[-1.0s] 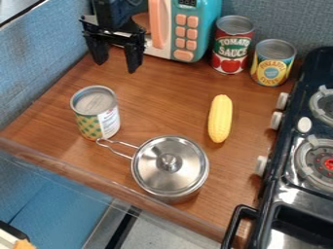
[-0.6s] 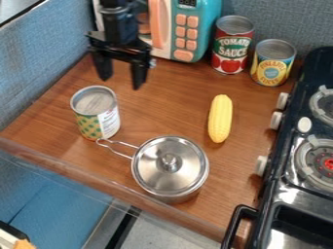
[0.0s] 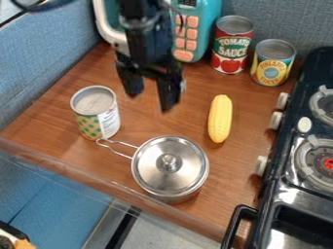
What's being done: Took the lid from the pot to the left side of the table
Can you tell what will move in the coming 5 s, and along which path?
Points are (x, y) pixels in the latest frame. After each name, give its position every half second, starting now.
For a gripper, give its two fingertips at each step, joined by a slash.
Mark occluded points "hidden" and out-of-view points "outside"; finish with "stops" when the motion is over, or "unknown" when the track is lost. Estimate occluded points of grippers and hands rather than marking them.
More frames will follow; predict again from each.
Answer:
round steel pot lid: (170, 165) (170, 165) (171, 166) (169, 167) (164, 174) (162, 177) (162, 177) (162, 177) (162, 177) (164, 173) (169, 91)
black robot gripper: (134, 97)/(166, 111) (150, 137)/(181, 157) (163, 156)/(190, 180) (170, 159)/(182, 168) (167, 155)/(184, 166) (158, 153)/(185, 172) (151, 157)/(180, 179) (148, 162)/(174, 183) (153, 180)/(167, 188) (157, 176)/(169, 182) (166, 108)/(177, 106)

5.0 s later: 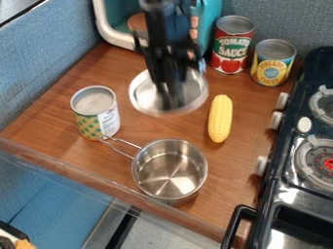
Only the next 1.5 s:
round steel pot lid: (169, 91) (141, 68) (129, 73) (121, 87)
black robot gripper: (166, 108)/(177, 106) (136, 73)/(146, 73) (124, 75)/(135, 76) (116, 89)/(127, 90)

